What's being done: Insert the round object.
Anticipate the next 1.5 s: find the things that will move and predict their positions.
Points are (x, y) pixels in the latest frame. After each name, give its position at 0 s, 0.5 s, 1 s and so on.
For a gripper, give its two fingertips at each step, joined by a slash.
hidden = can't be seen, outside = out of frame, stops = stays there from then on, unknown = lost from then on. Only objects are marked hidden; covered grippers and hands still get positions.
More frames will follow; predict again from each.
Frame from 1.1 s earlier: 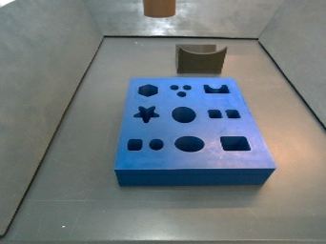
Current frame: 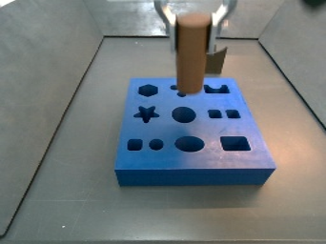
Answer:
brown cylinder peg: (192, 53) (191, 80) (185, 92) (182, 97)
robot gripper: (174, 50)/(210, 53) (176, 79)/(208, 81) (171, 91)/(201, 94) (168, 95)/(198, 99)

